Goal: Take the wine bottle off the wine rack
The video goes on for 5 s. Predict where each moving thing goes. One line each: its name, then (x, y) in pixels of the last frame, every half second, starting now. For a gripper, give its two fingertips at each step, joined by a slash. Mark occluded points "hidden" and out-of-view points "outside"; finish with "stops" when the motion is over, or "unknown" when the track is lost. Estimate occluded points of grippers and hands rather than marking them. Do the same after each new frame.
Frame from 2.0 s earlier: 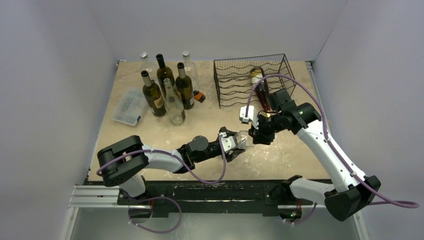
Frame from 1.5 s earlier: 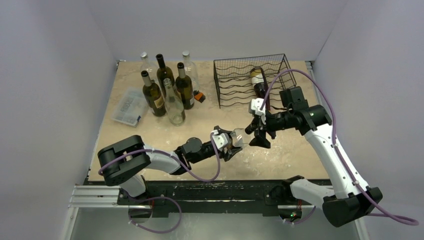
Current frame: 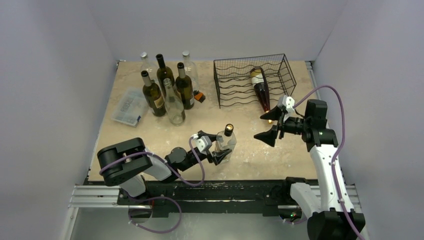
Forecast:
clear square liquor bottle: (226, 143) (225, 144) (224, 145) (224, 145) (224, 145) (224, 145) (223, 144) (212, 132) (206, 118) (198, 107) (196, 105)
robot's left gripper: (223, 138)/(231, 150) (217, 141)/(227, 157) (216, 135)/(227, 152) (215, 132)/(227, 149) (218, 130)/(229, 146) (224, 125)/(233, 138) (226, 128)/(229, 132) (214, 117)/(219, 120) (204, 100)/(209, 102) (198, 87)/(203, 89) (196, 86)/(201, 87)

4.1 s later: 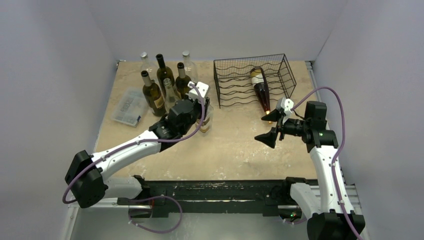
clear square liquor bottle: (205, 116) (197, 106) stops
robot's left gripper: (204, 98)/(209, 100) (197, 86)/(202, 88) (196, 86)/(201, 87) (186, 78)/(205, 83) (180, 79)/(201, 88) (170, 96)/(190, 109) (169, 108)/(187, 122) stops
robot's right gripper: (255, 137)/(261, 119) (255, 137)/(261, 119) (255, 137)/(261, 119) (255, 137)/(261, 119) (255, 136)/(262, 119) (255, 136)/(262, 119) (257, 128)/(265, 112) (260, 113)/(271, 100) (261, 108)/(275, 99) (260, 110)/(274, 104) (260, 109)/(275, 109)

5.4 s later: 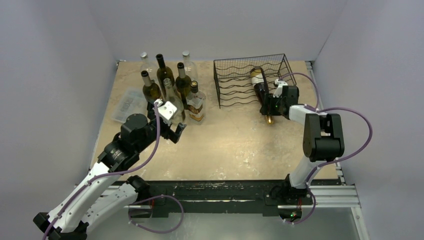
red wine bottle with gold cap: (261, 90) (261, 90) (261, 90) (263, 94) (264, 97) (266, 100) (268, 102) (269, 105) (270, 107) stops
robot's right gripper: (261, 111)/(272, 111) (261, 111)/(266, 111) (260, 111)/(266, 111) (262, 113)/(267, 113) (264, 117)/(269, 117) (267, 118)/(273, 117) (268, 124)/(274, 124) (271, 124)/(276, 123) (272, 126)/(278, 125) stops

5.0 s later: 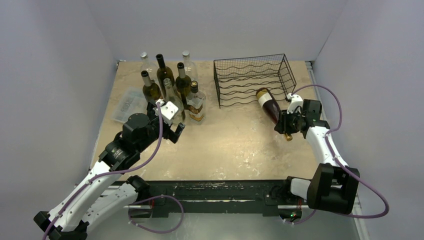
red wine bottle with gold cap: (272, 109) (273, 110) (273, 111) (273, 112) (273, 115) (273, 116) (268, 124) (260, 135) (253, 146) (251, 152) (247, 155)
robot's left gripper: (168, 110)/(185, 124) (168, 110)/(185, 125) (168, 110)/(185, 125) (168, 111)/(185, 125) (168, 111)/(185, 125) (168, 111)/(185, 126) (179, 116)/(193, 134) (197, 128)/(203, 150) (220, 143)/(222, 165) (243, 141)/(245, 159) (259, 139)/(261, 154)
robot's right gripper: (275, 128)/(281, 127) (275, 128)/(282, 127) (276, 129)/(283, 128) (277, 130)/(284, 129) (278, 132)/(284, 130) (278, 133)/(284, 132) (280, 137)/(286, 134) (282, 142)/(285, 137) (277, 144)/(276, 137) (276, 145)/(273, 137) (274, 144)/(271, 137)

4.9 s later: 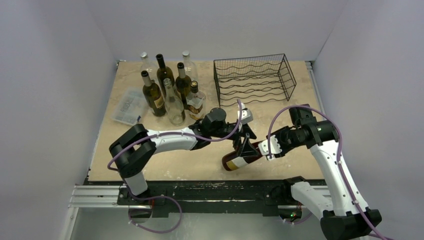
red wine bottle with gold cap: (247, 155) (245, 156) (245, 157) (245, 158) (243, 157) (236, 159) (230, 158) (227, 158) stops
robot's left gripper: (257, 139)/(260, 154) (266, 140)/(267, 154) (272, 146)/(271, 156) (272, 149)/(271, 155) (268, 146)/(269, 152) (262, 147)/(263, 154) (252, 144)/(254, 152) (245, 142)/(248, 150) stops
robot's right gripper: (275, 145)/(272, 137) (273, 144)/(270, 136) (273, 144)/(269, 136) (272, 145)/(269, 138) (268, 145)/(264, 131) (261, 142)/(259, 121) (259, 126)/(270, 107) (257, 121)/(265, 115) (254, 124)/(259, 119) (250, 126)/(254, 122) (252, 123)/(253, 122)

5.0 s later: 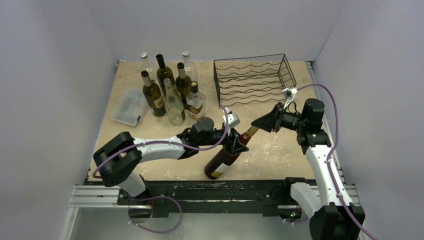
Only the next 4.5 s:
red wine bottle with gold cap: (227, 156) (227, 156) (228, 156) (229, 156) (229, 156) (230, 157) (229, 157) (224, 157) (217, 156) (207, 145)
robot's left gripper: (245, 140)/(249, 148) (250, 129)/(256, 143) (252, 126)/(258, 141) (252, 127)/(259, 139) (255, 132)/(260, 140) (256, 134)/(258, 138) (252, 133)/(254, 137) (241, 132)/(244, 135) (224, 129)/(227, 132) (208, 120)/(212, 123)
robot's right gripper: (252, 123)/(253, 122) (252, 124)/(254, 122) (252, 124)/(254, 122) (252, 124)/(254, 122) (252, 124)/(254, 122) (252, 125)/(254, 122) (251, 129)/(255, 119) (257, 132)/(260, 115) (256, 131)/(264, 115) (257, 129)/(267, 112)

